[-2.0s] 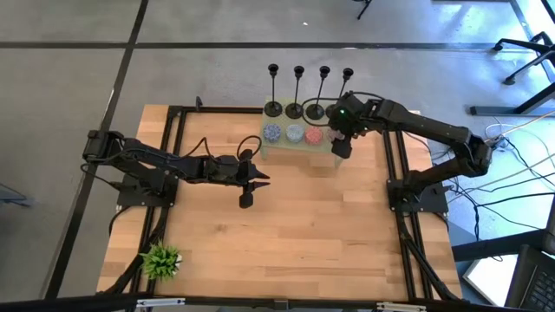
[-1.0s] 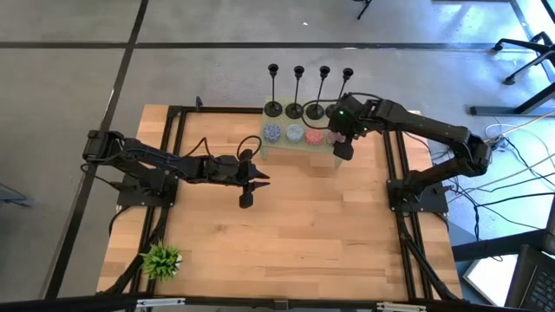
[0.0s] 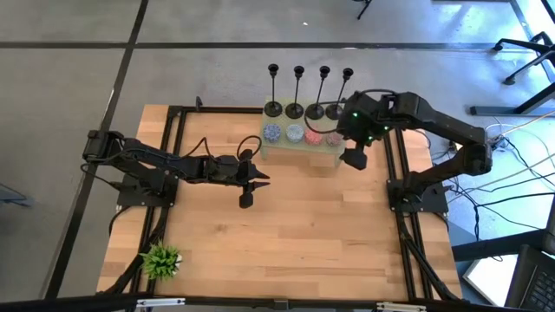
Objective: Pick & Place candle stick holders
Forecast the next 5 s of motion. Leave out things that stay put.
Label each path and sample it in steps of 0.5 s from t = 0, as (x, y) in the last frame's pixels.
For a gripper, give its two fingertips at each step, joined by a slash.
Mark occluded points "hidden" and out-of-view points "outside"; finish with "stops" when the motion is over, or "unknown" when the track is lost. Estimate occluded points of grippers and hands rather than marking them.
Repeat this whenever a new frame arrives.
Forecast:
robot's left gripper: (270, 179)/(270, 183) (269, 166)/(269, 171) (228, 155)/(228, 160) (211, 148)/(211, 154) (208, 136)/(210, 141) (212, 152)/(213, 155) (205, 149)/(205, 149) (194, 159)/(194, 159) (208, 165)/(208, 165) (215, 169)/(215, 169) (216, 172)/(216, 172)
robot's right gripper: (341, 158)/(345, 140) (342, 166)/(344, 146) (359, 174)/(355, 153) (345, 185)/(342, 164) (334, 176)/(335, 155) (333, 171)/(335, 152) (335, 159)/(335, 159) (349, 163)/(349, 163) (355, 171)/(355, 171) (348, 169)/(348, 169) (346, 168)/(346, 168)

